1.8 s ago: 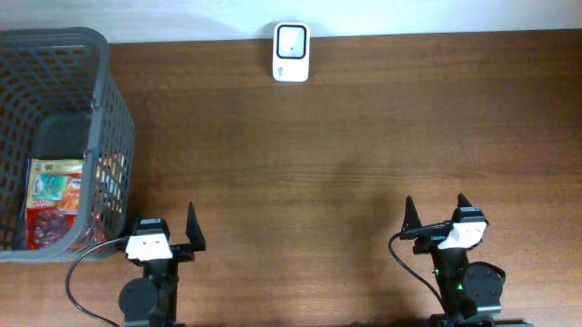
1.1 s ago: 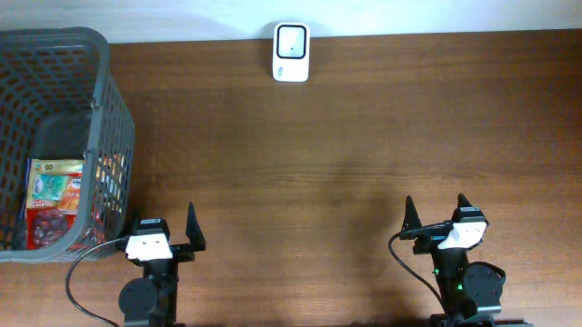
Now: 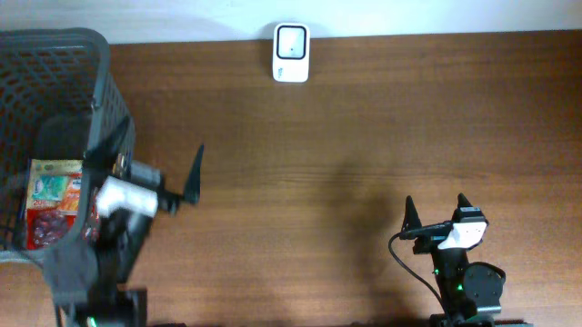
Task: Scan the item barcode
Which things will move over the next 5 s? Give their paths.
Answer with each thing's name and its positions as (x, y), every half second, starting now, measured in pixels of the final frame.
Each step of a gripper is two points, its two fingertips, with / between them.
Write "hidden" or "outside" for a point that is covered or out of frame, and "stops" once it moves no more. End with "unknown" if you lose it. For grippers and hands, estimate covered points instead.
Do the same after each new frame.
teal tissue pack: (49, 187) (49, 187) (49, 187) (138, 175) (228, 162) (302, 154) (311, 158) stops
red Hacks candy bag: (51, 225) (51, 225) (51, 225) (51, 225) (51, 225) (51, 225) (51, 225) (51, 225) (63, 159) (75, 89) (167, 106)
robot's left gripper: (123, 112)/(194, 137) outside/(1, 64) (16, 167)/(47, 125) (52, 195)/(58, 188) (112, 38)/(114, 38) (291, 150)/(329, 162) (12, 72)/(51, 46) (76, 216)/(100, 197) (22, 68)/(22, 68) (33, 63)/(33, 63) (266, 69)/(266, 69)

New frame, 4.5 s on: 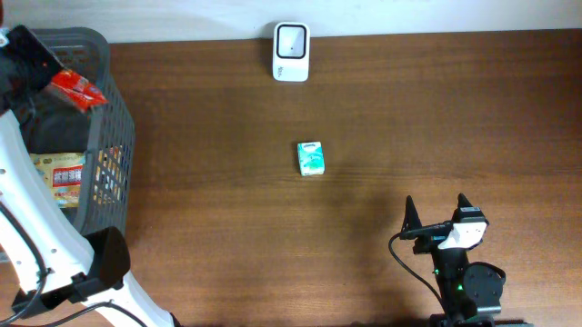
red Hacks candy bag: (75, 89) (167, 106) (259, 123) (351, 140) stops
yellow snack bag: (60, 181) (60, 181) (60, 181) (60, 181) (87, 136) (113, 92) (147, 64) (209, 101) (270, 139) (283, 146) (283, 146)
robot's left gripper: (33, 63)/(33, 63) (266, 69)/(266, 69) (363, 129)/(371, 132) (199, 68)/(244, 65) (35, 186)/(59, 146) (67, 180)/(67, 180) (206, 36)/(206, 36) (244, 102)/(287, 109) (180, 67)/(232, 66) (171, 76)/(222, 71) (171, 77)/(222, 72)
robot's right gripper: (411, 198)/(458, 196) (411, 198)/(458, 196) (411, 198)/(458, 196) (411, 198)/(458, 196) (411, 198)/(458, 196) (411, 198)/(458, 196) (411, 198)/(458, 196) (411, 198)/(458, 196) (411, 198)/(458, 196) (395, 217)/(435, 185) (345, 124)/(380, 115)

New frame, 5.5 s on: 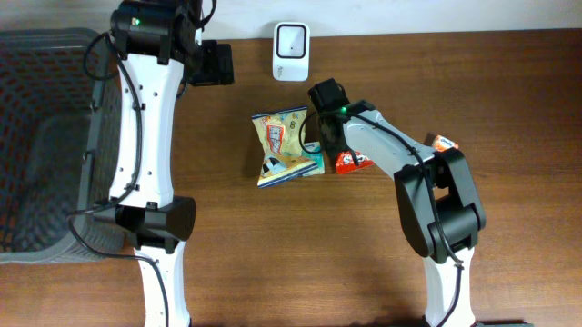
red Hacks candy bag: (351, 143) (379, 107) (405, 134) (405, 134) (384, 102) (319, 157) (294, 68) (450, 68) hidden hidden (573, 152)
orange tissue pack: (440, 153) (440, 153) (446, 155) (448, 157) (448, 157) hidden (448, 157) (448, 157) (448, 157) (437, 150) (417, 139)
robot's right gripper: (336, 142)/(360, 133) (380, 100)/(380, 100) (407, 127)/(423, 136) (402, 142)/(418, 136) (377, 104)/(377, 104) (315, 164)/(315, 164) (302, 41)/(303, 41) (396, 39)/(396, 39) (578, 139)/outside (450, 145)/(464, 151) (442, 153)/(449, 155)

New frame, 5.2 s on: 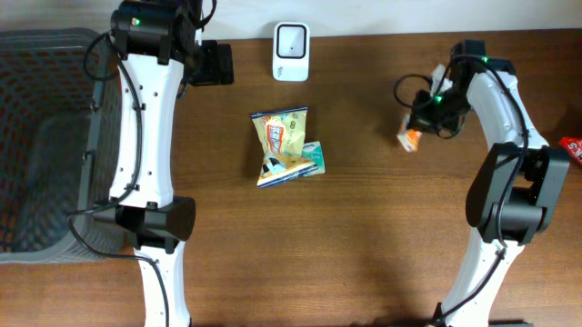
teal tissue pack: (311, 158) (311, 158) (311, 158) (311, 158) (311, 158) (311, 158) (311, 158) (333, 152) (354, 146) (359, 144) hidden
orange tissue pack: (409, 134) (381, 146) (382, 147) (315, 15) hidden (546, 123) (550, 135) stops
robot's right gripper: (410, 128)/(410, 128) (422, 137)/(431, 147) (383, 148)/(393, 150) (320, 11)/(320, 11) (365, 20)/(365, 20) (552, 122)/(565, 127) (344, 98)/(376, 99) (330, 162)/(330, 162) (359, 142)/(375, 145) (355, 134)/(355, 134) (310, 26)/(310, 25)

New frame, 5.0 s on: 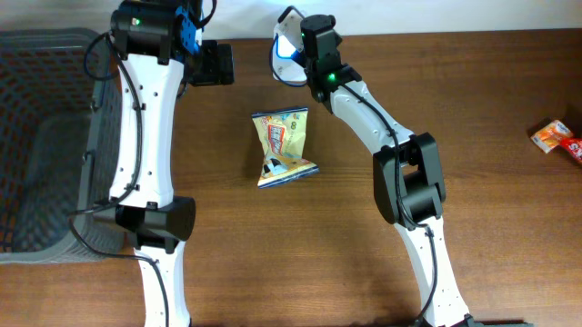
yellow snack bag: (283, 146) (283, 146) (283, 146) (283, 153) (316, 149) (339, 155) (340, 137) (335, 112) (334, 47) (326, 55) (566, 144)
robot's right gripper: (310, 26)/(310, 25) (564, 104)/(565, 105) (375, 109)/(402, 114) (282, 149)/(282, 149) (312, 149)/(313, 149) (335, 144)/(366, 133) (340, 152)/(350, 143) (338, 100)/(338, 100) (325, 37)/(326, 37) (308, 50)/(308, 50) outside

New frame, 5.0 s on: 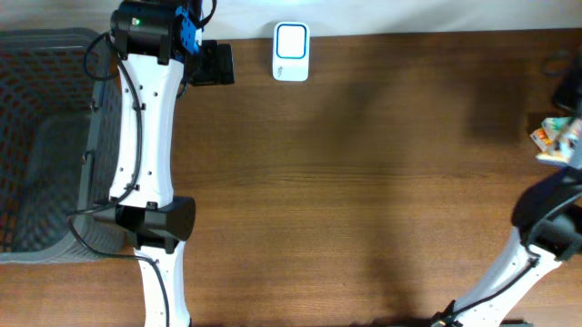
yellow snack bag: (566, 144) (564, 204) stops
robot's left gripper: (172, 77)/(222, 72) (172, 77)/(222, 72) (172, 77)/(222, 72) (172, 76)/(222, 71) (172, 77)/(222, 72) (172, 77)/(222, 72) (172, 77)/(222, 72) (172, 77)/(222, 72) (183, 135)/(238, 138) (163, 202)/(213, 201) (136, 211)/(184, 201)
robot's right gripper: outside (576, 144)/outside (455, 148)/(522, 157) (414, 199)/(470, 200) (378, 205)/(425, 185) (414, 197)/(462, 196) stops

